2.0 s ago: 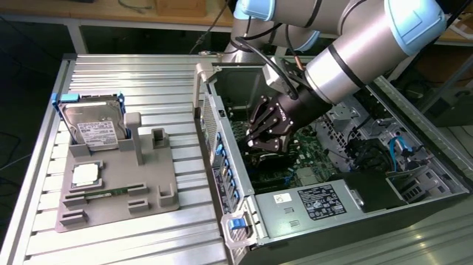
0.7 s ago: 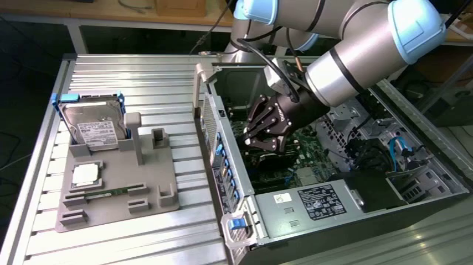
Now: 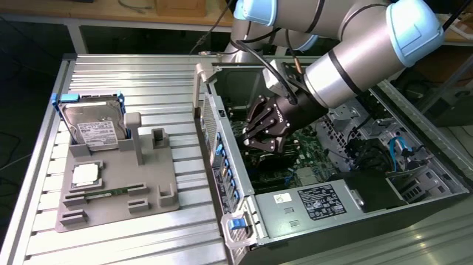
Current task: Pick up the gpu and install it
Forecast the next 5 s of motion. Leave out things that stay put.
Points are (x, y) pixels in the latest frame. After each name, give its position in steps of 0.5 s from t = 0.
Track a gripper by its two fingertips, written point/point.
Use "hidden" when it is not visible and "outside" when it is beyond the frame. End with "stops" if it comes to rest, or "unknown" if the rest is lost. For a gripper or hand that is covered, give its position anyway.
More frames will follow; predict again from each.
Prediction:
gripper: (237, 145)/(237, 145) (236, 146)/(236, 146) (235, 147)/(235, 147) (235, 148)/(236, 149) (241, 149)/(241, 149) (244, 148)/(244, 149) (246, 150)/(246, 150) stops

